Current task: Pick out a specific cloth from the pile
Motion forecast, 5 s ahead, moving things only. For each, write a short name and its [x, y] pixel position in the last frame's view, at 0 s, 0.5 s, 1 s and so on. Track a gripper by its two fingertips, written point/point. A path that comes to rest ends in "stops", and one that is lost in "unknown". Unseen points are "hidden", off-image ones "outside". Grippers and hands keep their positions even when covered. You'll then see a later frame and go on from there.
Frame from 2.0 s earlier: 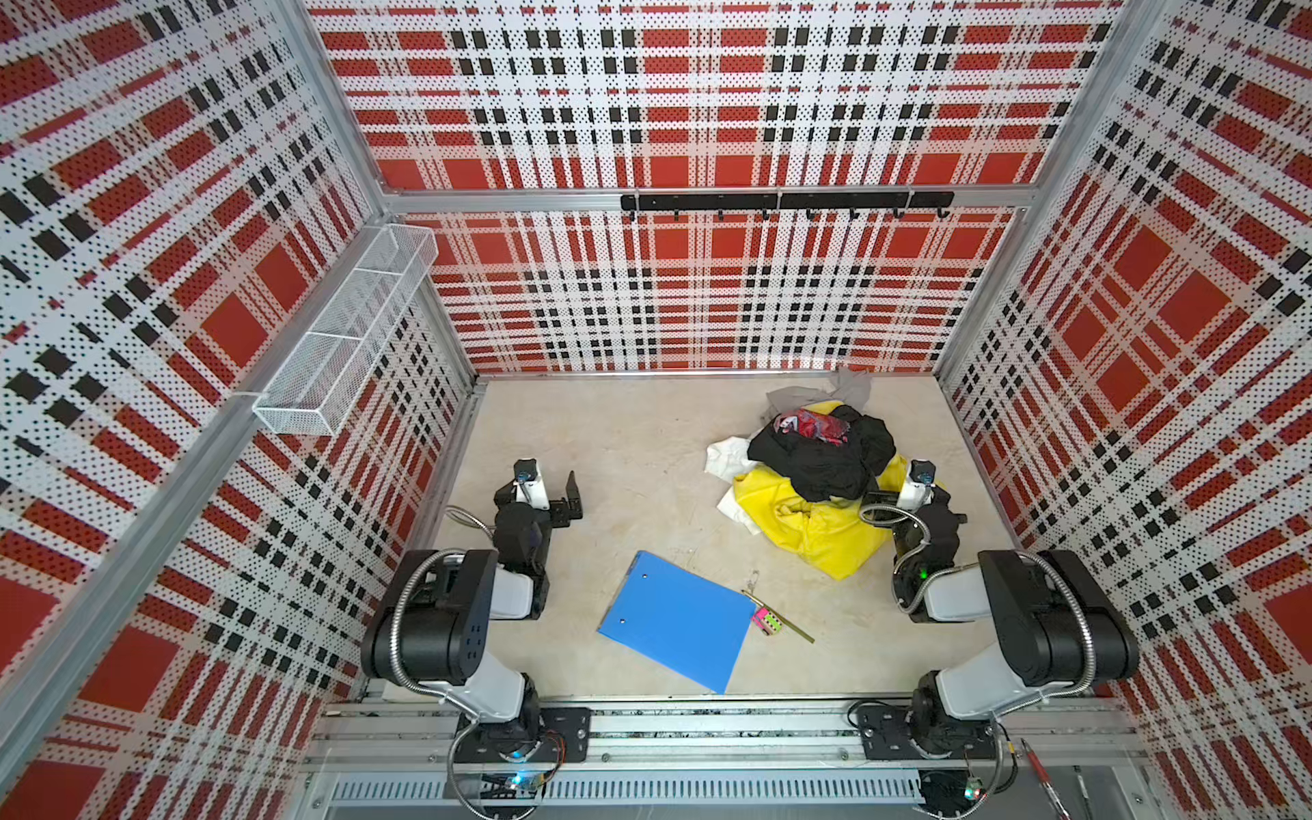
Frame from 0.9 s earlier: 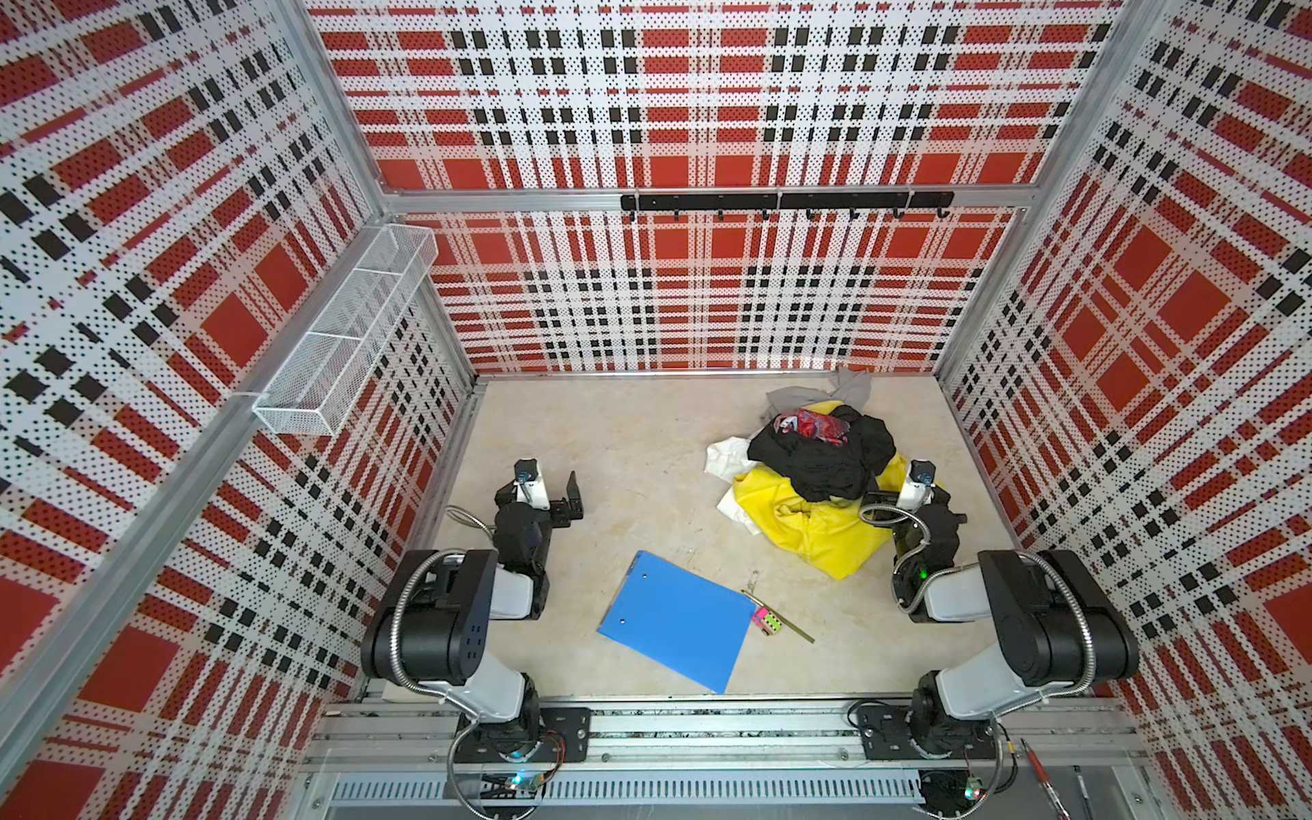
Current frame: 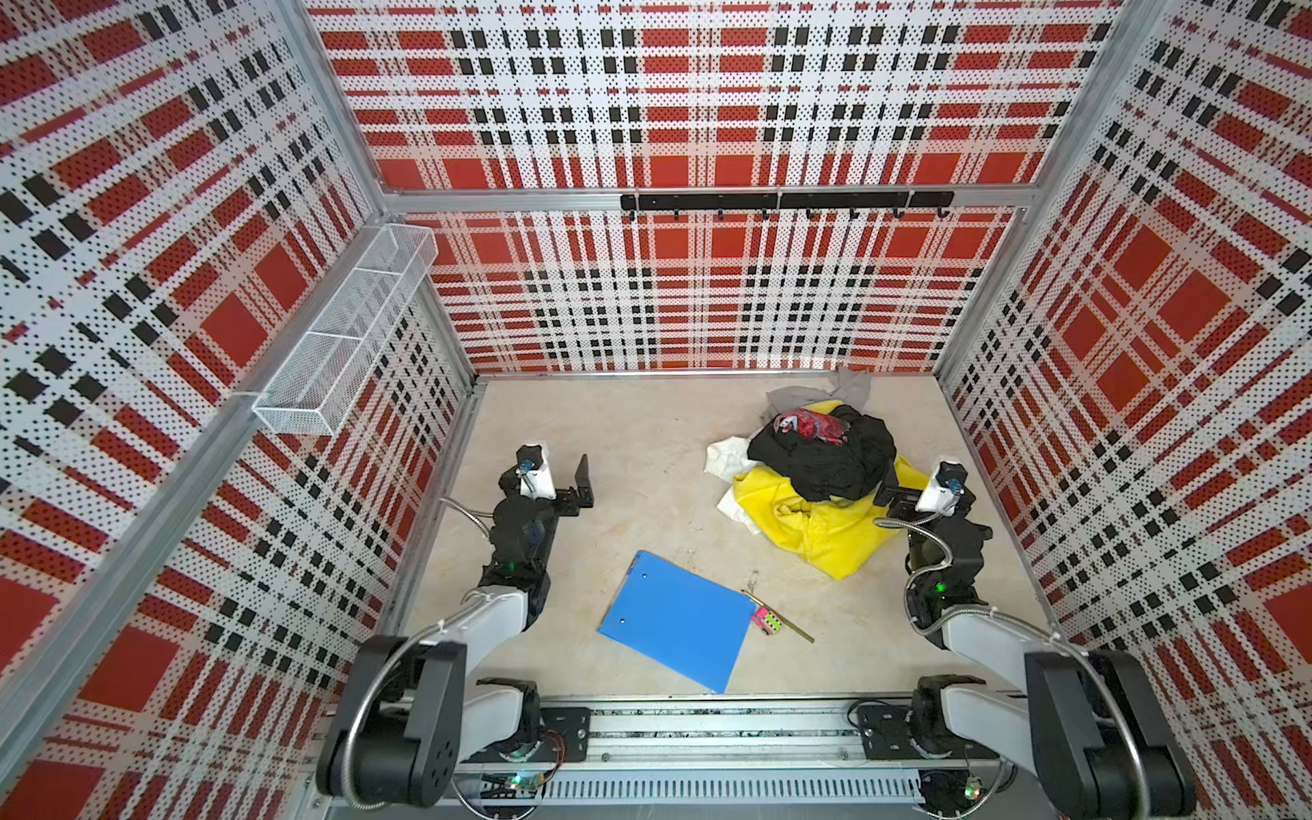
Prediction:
white printed t-shirt: [742, 467] [742, 467] [742, 467] [742, 467] [759, 466] [769, 459] [769, 459] [769, 459] [769, 459] [768, 458] [763, 446]
black cloth with red print: [826, 451] [826, 451] [826, 451] [826, 451] [838, 431] stops
yellow cloth: [830, 504] [830, 504] [830, 504] [832, 503] [847, 483] [853, 471] stops
left gripper: [529, 453]/[586, 453] [613, 455]/[664, 461] [683, 467]/[720, 480] [666, 481]/[706, 488] [662, 485]/[703, 492] [678, 478]/[717, 489] [708, 455]/[737, 467] [736, 431]/[751, 443] [746, 433]/[753, 442] [744, 435]/[748, 439] [739, 402]/[743, 406]
right gripper: [888, 463]/[945, 469] [795, 455]/[849, 451] [761, 494]/[806, 482] [786, 513]/[814, 499] [826, 489]/[850, 476] [836, 497]/[864, 483] [836, 488]/[876, 474] [841, 488]/[886, 476] [843, 490]/[888, 478] [844, 491]/[889, 480] [835, 503]/[881, 489]

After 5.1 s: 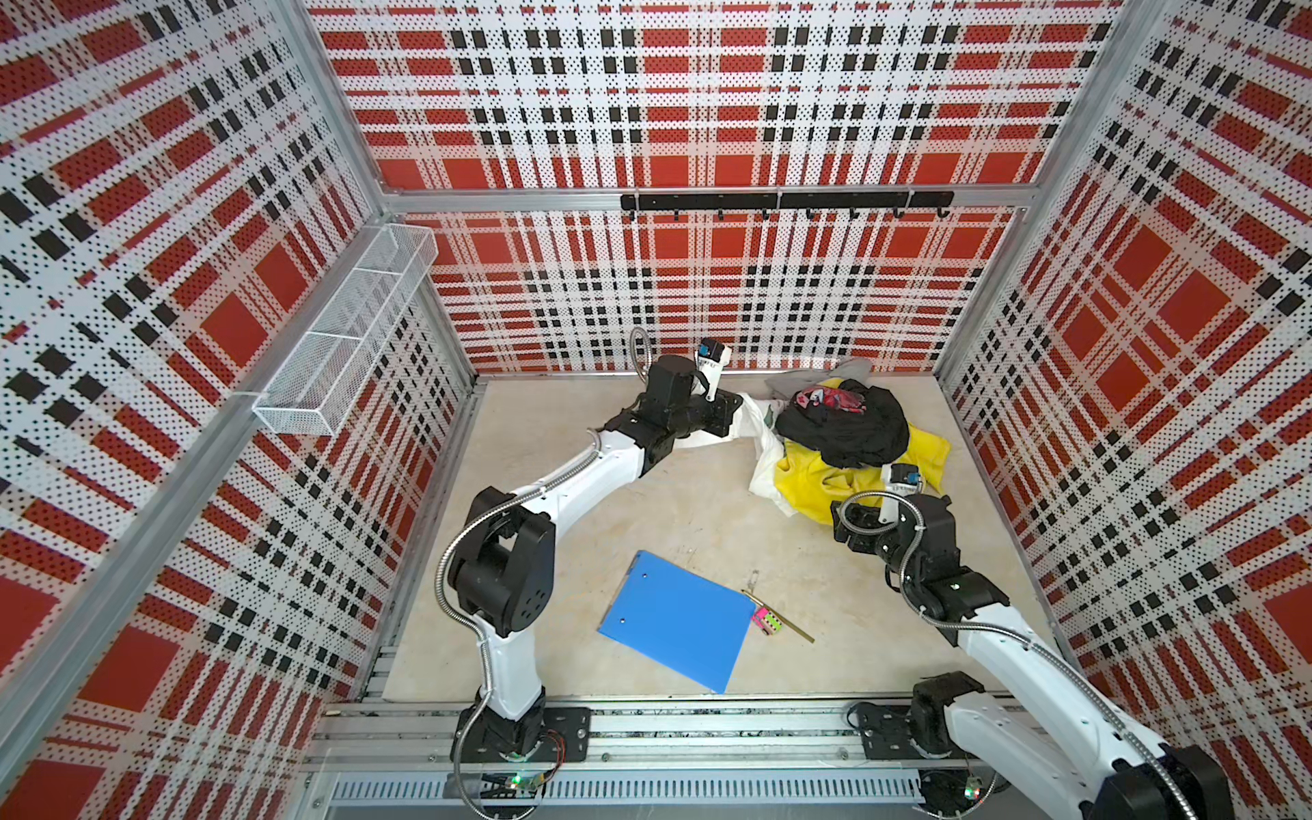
white printed t-shirt: [763, 445] [754, 437] [746, 435] [725, 417] [712, 408] [704, 398] [687, 389] [664, 385] [628, 389] [590, 387] [549, 379]
black cloth with red print: [843, 422] [845, 422] [838, 428] [817, 438] [807, 446] [800, 454] [791, 460] [782, 465] [770, 474] stops
yellow cloth: [857, 471] [859, 474] [849, 482] [820, 497] [807, 501] [802, 504] [792, 506] [786, 506] stops
grey cloth: [818, 385] [818, 385] [814, 383] [802, 385] [791, 387] [782, 388] [772, 390] [764, 393] [756, 396] stops
left gripper: [738, 398]/[742, 402] [732, 385]/[736, 389] [730, 361]/[736, 365] [722, 334]/[728, 338] [713, 301]/[720, 307] [702, 267]/[709, 273] [675, 238]/[682, 244] [633, 229]/[641, 236] [576, 221]/[584, 227] [518, 219]/[527, 223] [479, 178]/[489, 184]
right gripper: [834, 504]/[879, 490] [824, 500]/[869, 488] [828, 490]/[877, 484] [830, 486]/[879, 484] [837, 482]/[887, 483] [849, 476]/[898, 481] [828, 484]/[874, 484] [800, 505]/[837, 497] [798, 527]/[823, 511] stops

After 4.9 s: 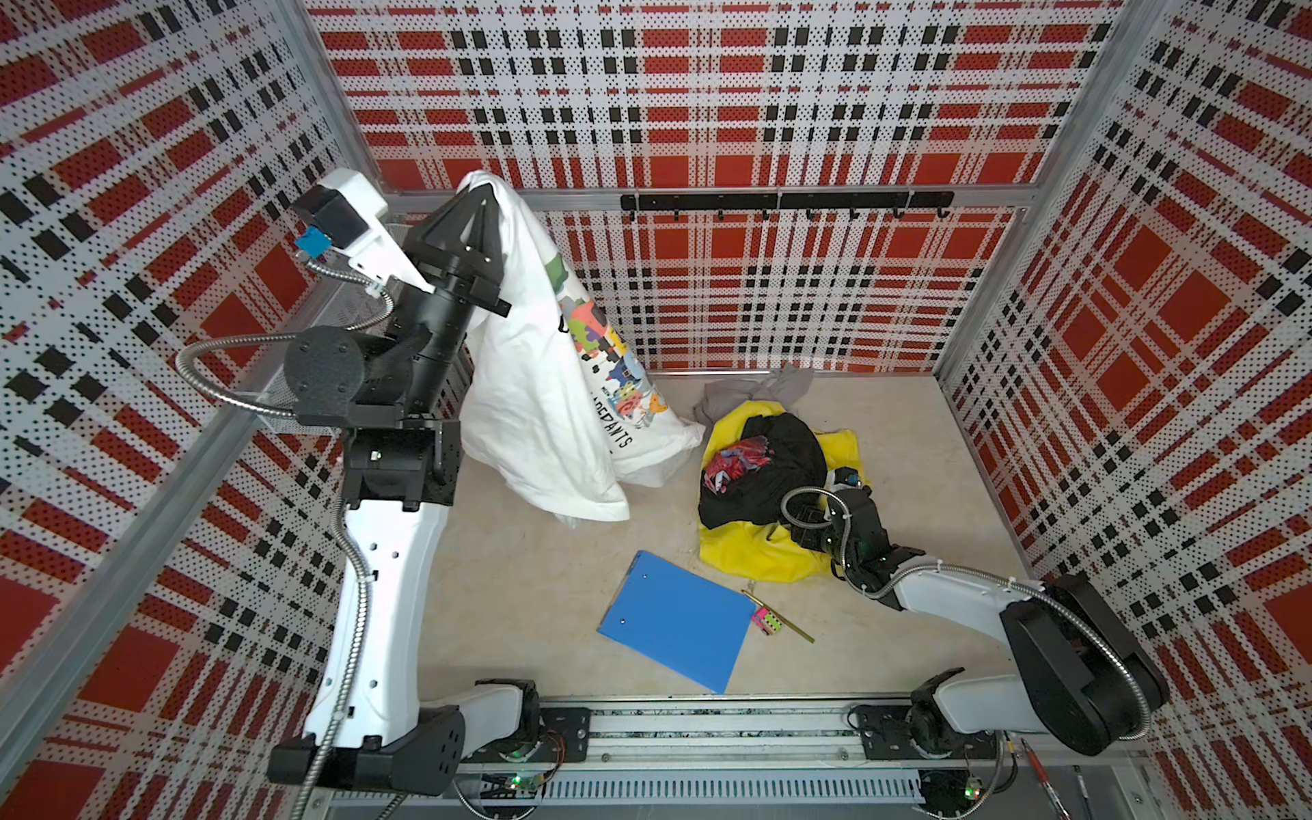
white printed t-shirt: [556, 379] [521, 379] [545, 389] [531, 408] [577, 430] [595, 456] [606, 481] [613, 490] stops
left gripper: [484, 182]/[494, 189] [457, 160]/[467, 164] [447, 217]/[457, 221] [474, 248]/[482, 252] [542, 279]/[548, 283] [564, 327]/[571, 331] [578, 379]/[584, 382] [605, 416]/[611, 418] [619, 432]/[625, 434] [615, 442]/[623, 445] [614, 443]/[624, 448]
right gripper: [793, 529]/[820, 512] [800, 527]/[826, 510] [793, 504]/[830, 494] stops

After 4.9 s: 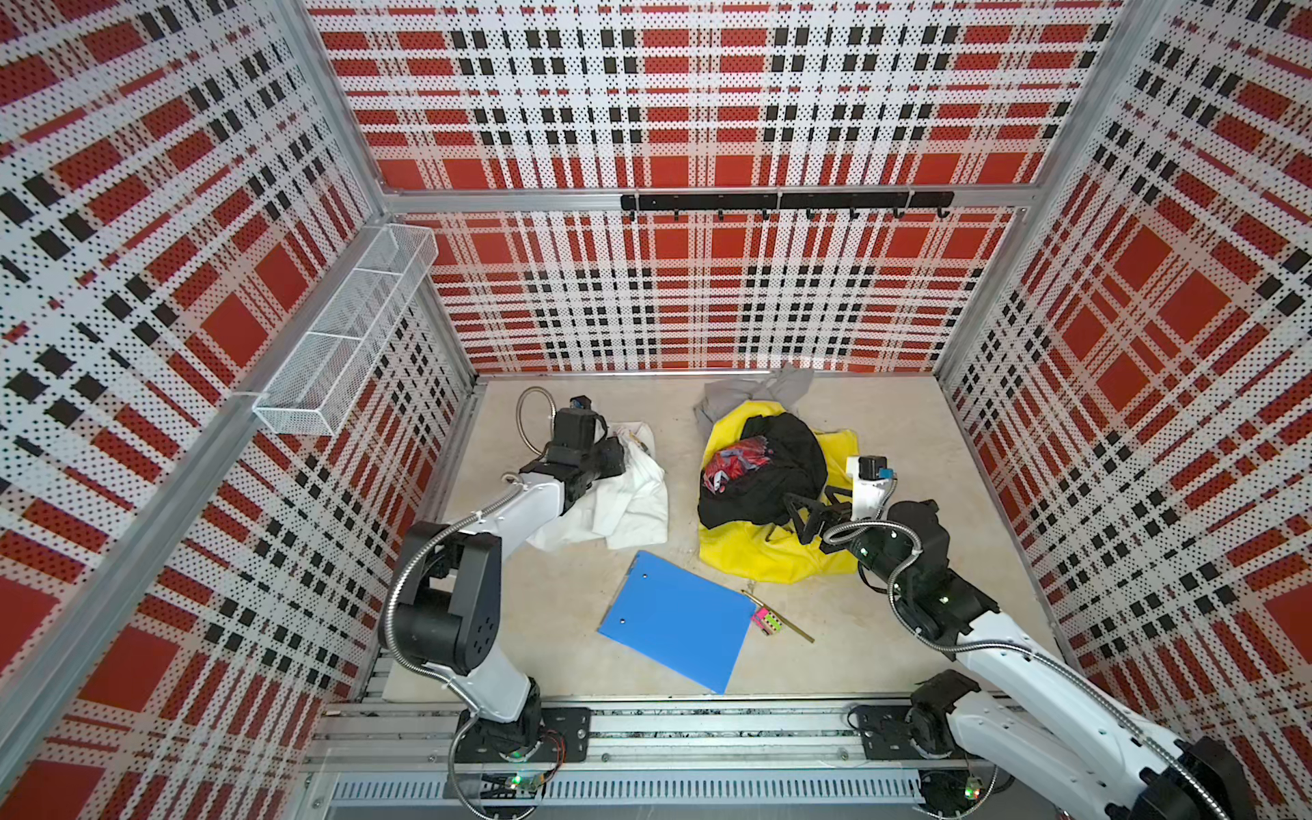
white printed t-shirt: [609, 494] [610, 495] [602, 485] [601, 482] [601, 476] [601, 466] [603, 459] stops
left gripper: [611, 439]/[619, 443] [621, 458]/[638, 466] [605, 442]/[621, 452] [595, 446]/[620, 455] [596, 451]/[624, 462] [605, 447]/[631, 458] [598, 434]/[628, 440] [557, 456]/[600, 458] [515, 474]/[564, 472] [520, 484]/[571, 484] [526, 479]/[577, 479]
right gripper: [787, 496]/[830, 488] [787, 498]/[829, 489] [785, 502]/[826, 492] [782, 504]/[825, 493] [783, 504]/[826, 494] [789, 502]/[833, 492] [797, 501]/[843, 494] [824, 487]/[874, 487] [856, 480]/[910, 482] [879, 482]/[932, 485] [880, 489]/[931, 493]

